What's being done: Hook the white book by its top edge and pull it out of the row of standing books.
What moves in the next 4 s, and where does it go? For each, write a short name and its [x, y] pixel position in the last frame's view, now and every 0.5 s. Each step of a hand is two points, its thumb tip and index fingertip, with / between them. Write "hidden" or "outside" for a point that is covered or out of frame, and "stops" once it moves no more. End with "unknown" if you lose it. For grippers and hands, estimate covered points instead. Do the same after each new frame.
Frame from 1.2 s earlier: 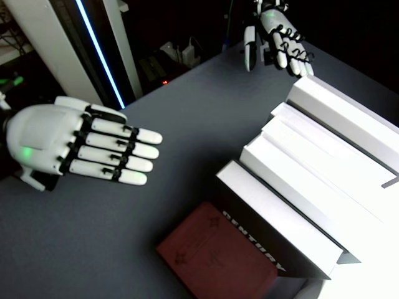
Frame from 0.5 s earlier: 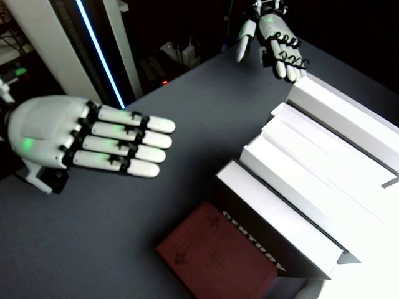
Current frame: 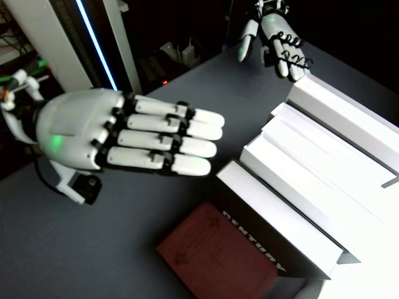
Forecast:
white book with black spine label: [294, 205] [294, 205] [293, 205] [285, 199] [267, 181] [249, 164] [233, 171] stops
left robot hand: [160, 127]/[223, 121] [195, 137]/[272, 133] [202, 146]/[280, 146] [197, 144]/[272, 146] [172, 126]/[238, 126] [147, 109]/[204, 105] [134, 101]/[174, 117] [128, 97]/[163, 121] [121, 109]/[158, 125]
right robot hand: [241, 60]/[284, 75] [240, 64]/[283, 79] [240, 65]/[281, 81] [240, 65]/[281, 81] [242, 63]/[285, 79] [243, 62]/[288, 77] [245, 61]/[290, 76] [246, 62]/[292, 74] [248, 61]/[294, 70]

